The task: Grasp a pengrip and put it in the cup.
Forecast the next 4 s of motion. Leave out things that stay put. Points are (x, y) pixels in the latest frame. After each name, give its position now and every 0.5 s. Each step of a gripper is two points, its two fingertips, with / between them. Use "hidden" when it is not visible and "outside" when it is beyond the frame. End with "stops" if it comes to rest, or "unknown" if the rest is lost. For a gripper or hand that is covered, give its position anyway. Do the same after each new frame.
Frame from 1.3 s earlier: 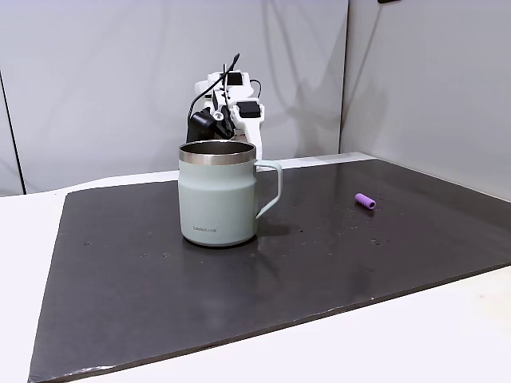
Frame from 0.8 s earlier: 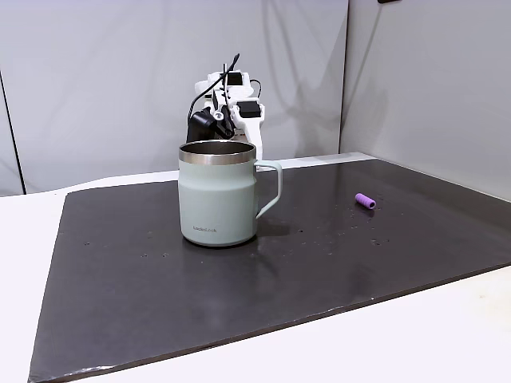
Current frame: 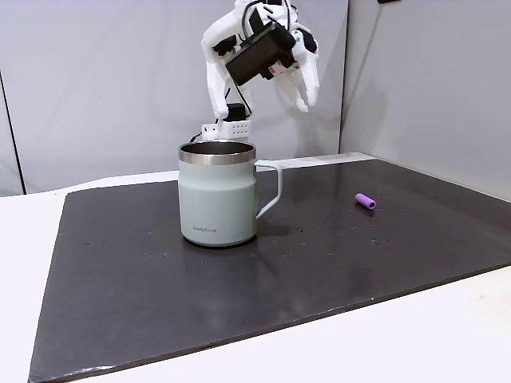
purple pen grip: (365, 201) (365, 201) (365, 201) (365, 201) (367, 201) (365, 201) (354, 140) (271, 86) (219, 106)
white robot gripper: (305, 112)/(312, 106) (336, 130)/(359, 137) (342, 160)/(371, 165) (347, 188)/(377, 190) (355, 201)/(382, 202) (357, 205)/(373, 205) (347, 145)/(361, 143) (265, 94)/(276, 88) (215, 112)/(224, 109)

